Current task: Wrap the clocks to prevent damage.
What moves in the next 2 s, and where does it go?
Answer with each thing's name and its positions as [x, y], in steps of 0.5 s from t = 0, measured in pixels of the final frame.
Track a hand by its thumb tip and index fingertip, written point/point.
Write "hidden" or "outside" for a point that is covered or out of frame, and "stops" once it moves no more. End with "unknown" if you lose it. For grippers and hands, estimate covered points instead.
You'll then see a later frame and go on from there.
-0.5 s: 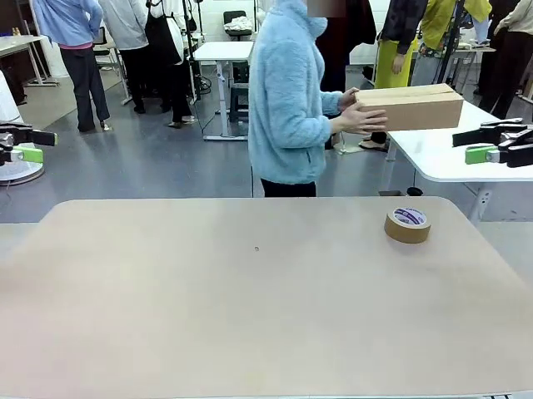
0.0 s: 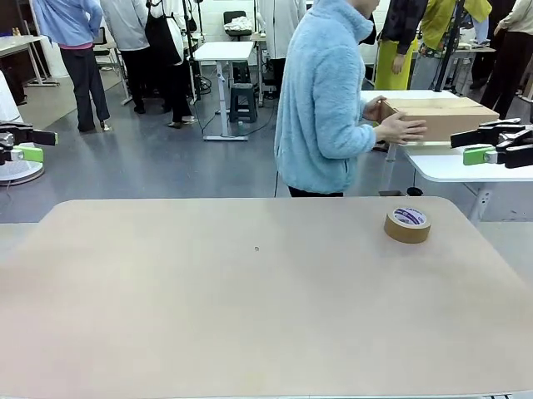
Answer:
brown cardboard box: [438, 120] [450, 126] [458, 129] stops
hand on the left: [386, 98]/[397, 104] [405, 102]/[413, 109] [415, 105]/[423, 112] [415, 110]/[425, 116] [415, 110]/[425, 116]
hand on the right: [406, 114]/[426, 121] [428, 118]/[446, 127] [438, 122]/[454, 133] [439, 126]/[451, 139] [439, 126]/[451, 140]

